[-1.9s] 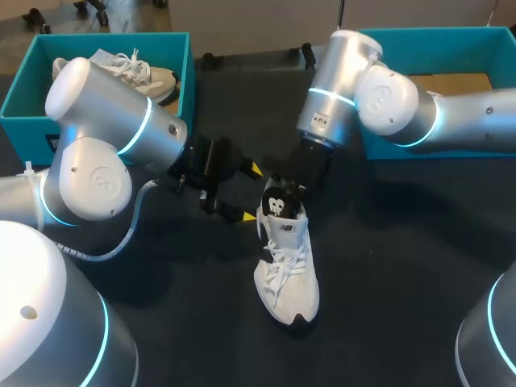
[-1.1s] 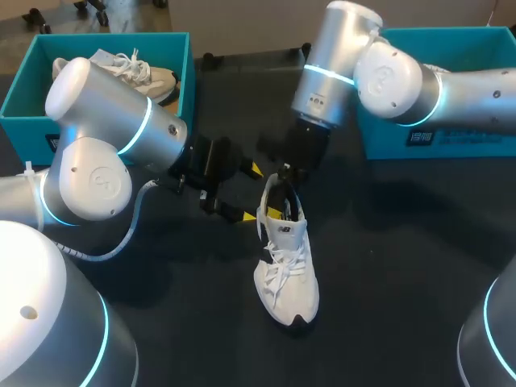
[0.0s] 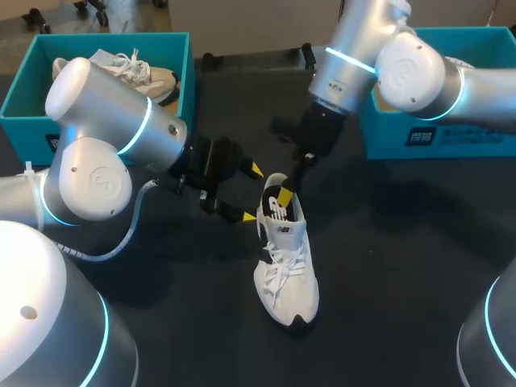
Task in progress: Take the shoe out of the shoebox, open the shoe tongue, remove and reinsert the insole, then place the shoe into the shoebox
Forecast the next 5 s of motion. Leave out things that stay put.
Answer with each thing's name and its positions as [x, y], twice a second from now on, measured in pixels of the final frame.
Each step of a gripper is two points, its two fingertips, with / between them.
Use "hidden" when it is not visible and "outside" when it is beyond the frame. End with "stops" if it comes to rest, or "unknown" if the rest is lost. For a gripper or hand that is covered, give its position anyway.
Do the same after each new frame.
robot's left gripper: [259, 180]/[253, 217] [259, 180]/[253, 217] [259, 180]/[253, 217] [259, 180]/[253, 217] [259, 180]/[253, 217] [259, 180]/[253, 217] [259, 180]/[253, 217] [243, 166]/[235, 205] [212, 145]/[202, 184] [182, 116]/[174, 158] [171, 107]/[162, 148]
robot's right gripper: [282, 205]/[283, 205] [276, 209]/[277, 209] [276, 206]/[280, 203] [272, 192]/[276, 187] [273, 170]/[278, 165] [296, 153]/[296, 152] [295, 154]/[295, 154] [299, 158]/[299, 158] [295, 180]/[295, 180] [283, 204]/[283, 204] [276, 218]/[276, 218]

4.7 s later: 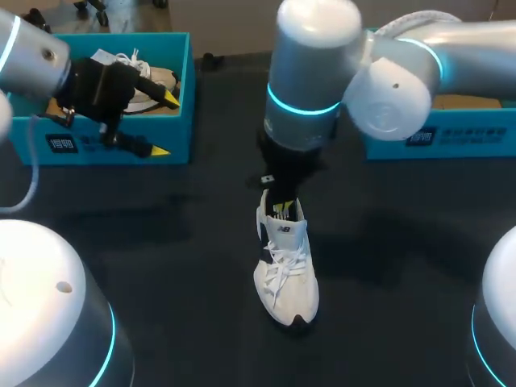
robot's right gripper: [280, 210]/[280, 210] [275, 218]/[275, 218] [286, 217]/[286, 217] [290, 227]/[290, 227] [283, 236]/[283, 236] [286, 215]/[286, 215] [280, 219]/[280, 219] [283, 204]/[283, 204] [281, 210]/[281, 210] [280, 214]/[280, 214] [289, 225]/[289, 225]

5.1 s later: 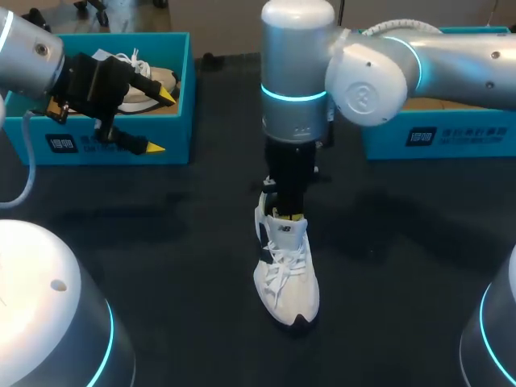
robot's right gripper: [288, 227]/[288, 227] [271, 231]/[301, 229] [267, 235]/[309, 232] [267, 228]/[311, 225] [268, 231]/[315, 228] [273, 246]/[315, 245] [284, 240]/[299, 239] [280, 227]/[292, 226] [278, 215]/[285, 214] [281, 210]/[290, 208] [279, 216]/[289, 214]

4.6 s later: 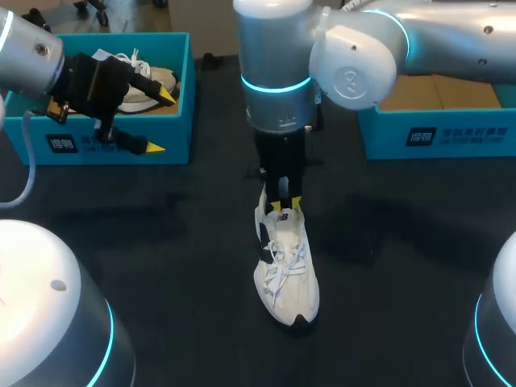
white sneaker: [286, 254] [286, 254] [286, 254] [286, 254] [286, 254] [286, 254] [286, 254] [286, 254] [287, 253] [290, 252] [296, 221]
black insole with white logo: [286, 254] [286, 254] [286, 254] [286, 254] [286, 254] [286, 254] [286, 254] [286, 254] [287, 253] [290, 252] [296, 222]
robot's right gripper: [280, 210]/[290, 208] [278, 213]/[290, 210] [260, 199]/[284, 180] [255, 201]/[276, 165] [265, 190]/[264, 152] [280, 198]/[271, 164] [279, 204]/[271, 171] [280, 200]/[278, 182] [285, 199]/[284, 188] [284, 197]/[284, 191] [291, 171]/[291, 165]

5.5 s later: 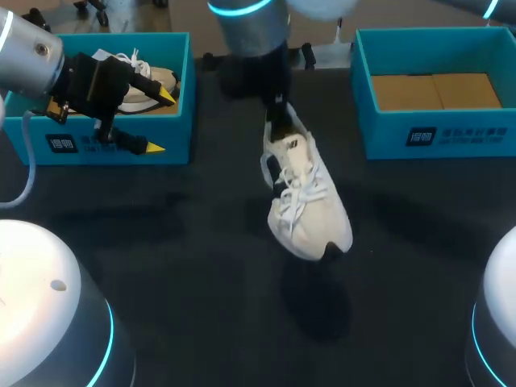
white sneaker: [302, 184] [312, 155] [307, 156] [352, 136] [397, 116] [436, 99] [451, 93] [466, 86] [502, 73] [514, 68] [514, 72]
black insole with white logo: [302, 185] [312, 157] [307, 157] [352, 138] [397, 119] [436, 103] [451, 97] [466, 90] [502, 77] hidden hidden
robot's right gripper: [289, 130]/[289, 124] [290, 93]/[291, 87] [293, 96]/[294, 90] [324, 80]/[325, 74] [372, 63]/[372, 57] [416, 48]/[416, 43] [426, 45]/[426, 40] [435, 44]/[436, 39] [484, 33]/[485, 29] outside outside

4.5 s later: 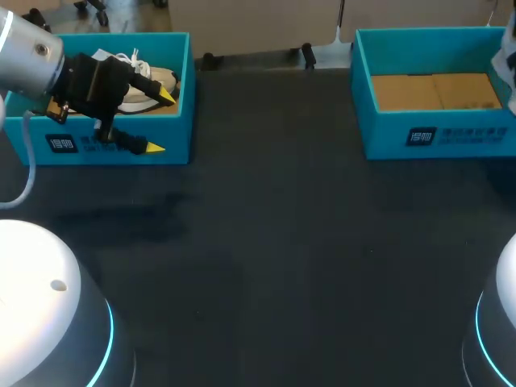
white sneaker: [514, 68] [514, 72] [499, 69] [477, 59] [467, 62] [466, 65] [463, 62] [462, 66] [459, 75] [457, 89] [454, 102]

